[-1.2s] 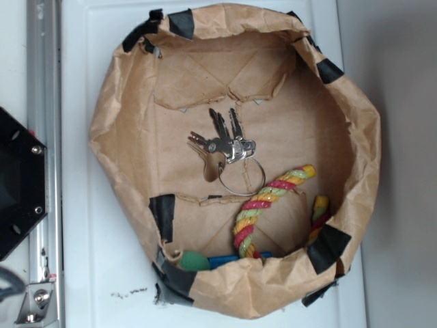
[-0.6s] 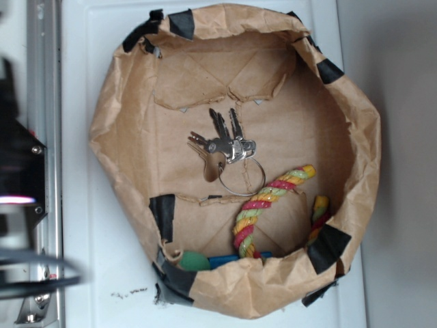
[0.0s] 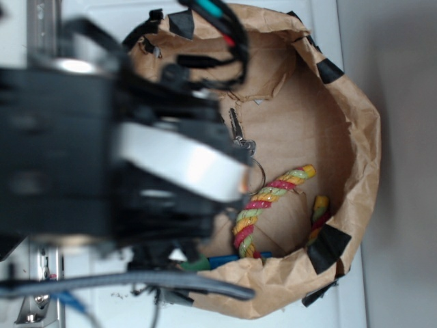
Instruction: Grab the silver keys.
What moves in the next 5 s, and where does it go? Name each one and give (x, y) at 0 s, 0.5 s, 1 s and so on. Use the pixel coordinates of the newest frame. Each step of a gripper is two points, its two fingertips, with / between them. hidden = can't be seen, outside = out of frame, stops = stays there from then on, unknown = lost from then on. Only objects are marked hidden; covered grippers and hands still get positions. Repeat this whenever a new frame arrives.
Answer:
black robot gripper: (154, 202)/(164, 130) (233, 167)/(236, 99) (238, 164)/(239, 96) (238, 164)/(239, 96) (234, 158)/(239, 96) (226, 156)/(237, 100) (215, 174)/(229, 122) (221, 183)/(233, 133) (238, 182)/(252, 134) (246, 178)/(262, 131) (236, 177)/(251, 131)

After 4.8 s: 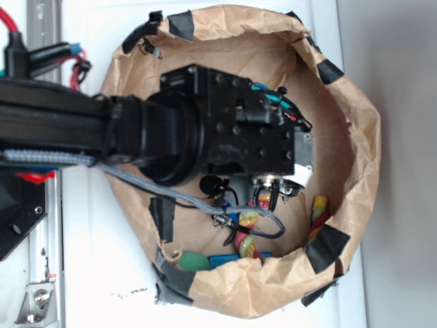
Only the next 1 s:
black robot gripper: (242, 178)/(257, 131) (230, 175)/(245, 132) (231, 170)/(251, 134)

